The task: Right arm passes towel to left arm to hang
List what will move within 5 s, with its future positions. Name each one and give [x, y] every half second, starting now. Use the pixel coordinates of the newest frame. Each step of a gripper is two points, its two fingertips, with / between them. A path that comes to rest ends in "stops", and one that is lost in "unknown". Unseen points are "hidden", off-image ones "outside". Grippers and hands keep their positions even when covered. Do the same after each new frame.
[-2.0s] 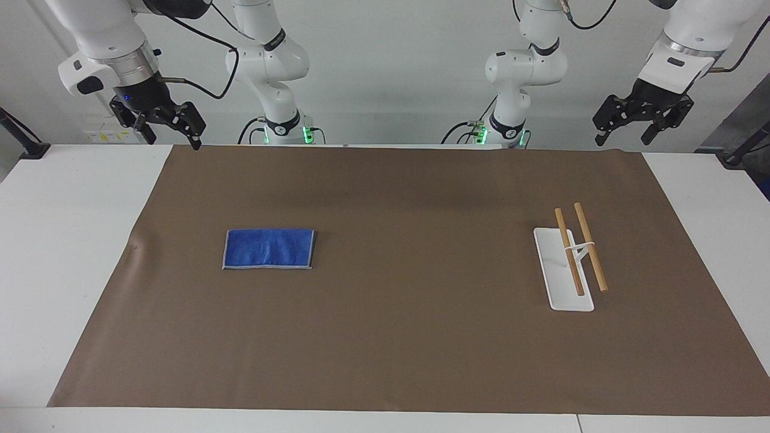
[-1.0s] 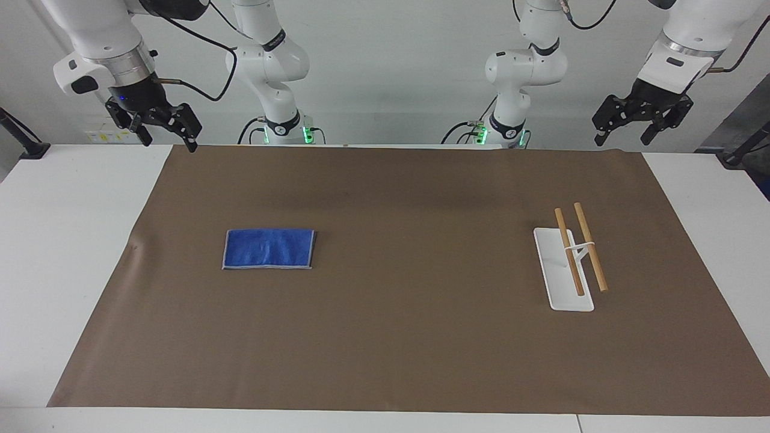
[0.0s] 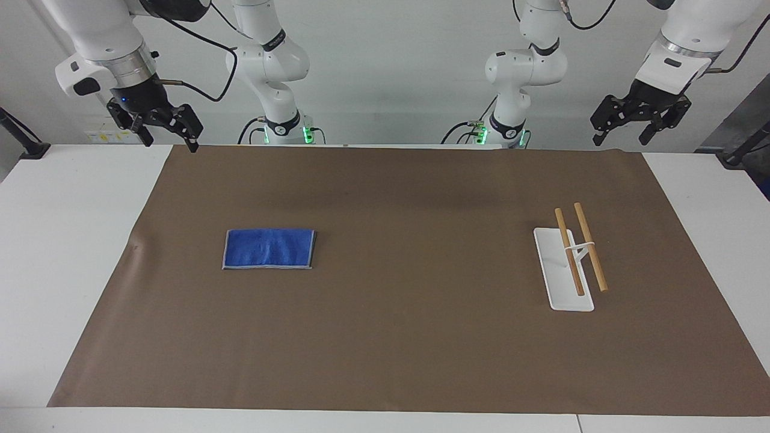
robot's right gripper: [151, 143]/[193, 149] [162, 144]/[205, 148] [161, 144]/[204, 148] [161, 144]/[204, 149] [165, 149]/[207, 154] [191, 189]/[230, 190] [224, 231]/[260, 230] [241, 253]/[274, 251] [251, 253]/[283, 250] stops

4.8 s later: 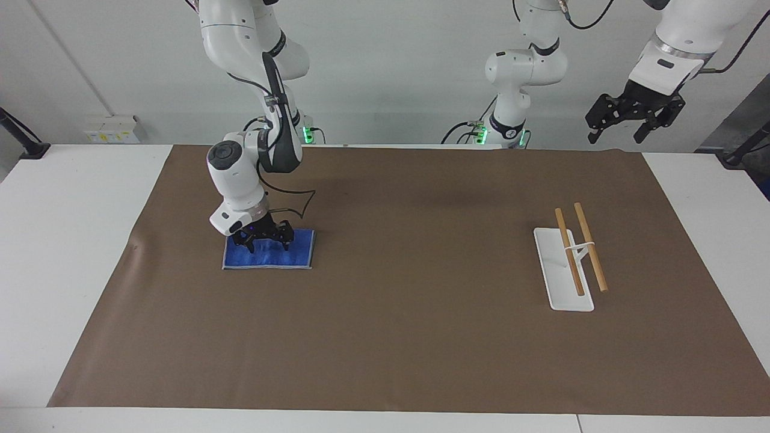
blue towel: [268, 249] [268, 249] [270, 251] [274, 255] [298, 257] [336, 250] [379, 222] [405, 205] [427, 196] [433, 188] [439, 178]
robot's left gripper: [594, 141]/[637, 140] [595, 141]/[637, 140] [599, 141]/[642, 139] [599, 141]/[642, 139] [599, 141]/[641, 139] [594, 140]/[636, 139] [560, 155]/[593, 153] [523, 163]/[541, 160] [499, 172]/[504, 169] [479, 170]/[478, 168] [466, 174]/[463, 172]
robot's right gripper: [254, 251]/[286, 249] [255, 250]/[286, 248] [263, 252]/[279, 251] [270, 252]/[271, 252] [287, 251]/[288, 251] [325, 243]/[326, 243] [372, 210]/[373, 209] [397, 194]/[398, 193] [416, 187]/[416, 186] [424, 178]/[424, 177] [425, 170]/[426, 168]

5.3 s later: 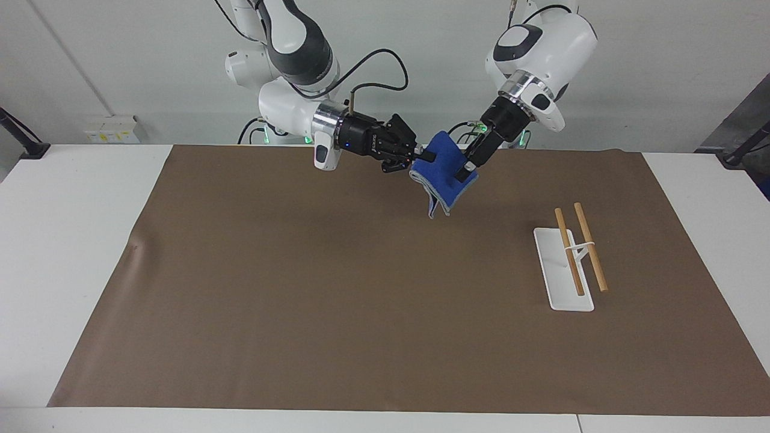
blue towel: [443, 171] [444, 171] [446, 172] [448, 186] [472, 201] [503, 218] [514, 229] [541, 238] [573, 242] [586, 241] [594, 238]
robot's left gripper: [460, 180]/[455, 178] [460, 183]/[454, 182] [459, 186]/[459, 186] [462, 190]/[462, 190] [480, 202]/[480, 202] [518, 220]/[518, 220] [533, 233]/[532, 233] [563, 242]/[563, 242] [601, 245]/[600, 245] [628, 243]/[627, 243] [643, 240]/[642, 240]
robot's right gripper: [434, 161]/[434, 160] [434, 160]/[435, 159] [434, 160]/[435, 159] [420, 175]/[427, 160] [391, 194]/[414, 164] [331, 216]/[362, 194] [277, 222]/[313, 211] [243, 207]/[283, 205] [205, 179]/[247, 183] [173, 157]/[215, 162] [161, 152]/[203, 157]

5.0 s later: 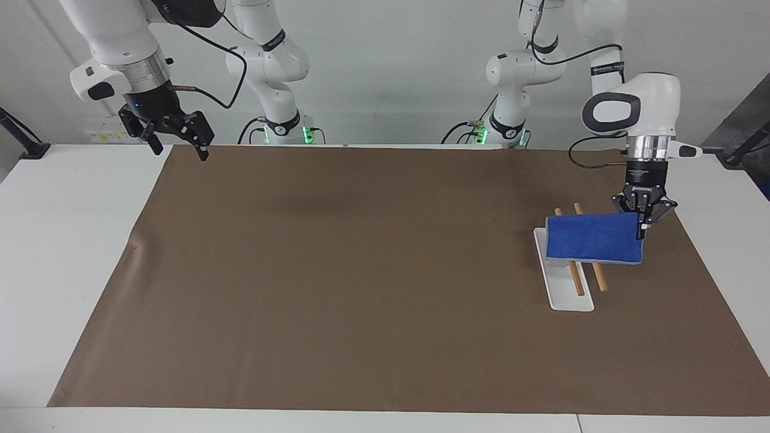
blue towel: [594, 238] [586, 242] [577, 244] stops
robot's left gripper: [643, 240]/[642, 240] [663, 238]/[630, 233] [687, 232]/[643, 228] [712, 227]/[663, 226] [669, 233]/[627, 230] [609, 237]/[593, 230] [593, 226]/[612, 217] [579, 193]/[617, 192] [583, 155]/[625, 157] [581, 152]/[623, 155] [578, 149]/[620, 151]
robot's right gripper: [161, 152]/[203, 157] [167, 153]/[209, 158] [166, 152]/[208, 157] [174, 150]/[215, 154] stops

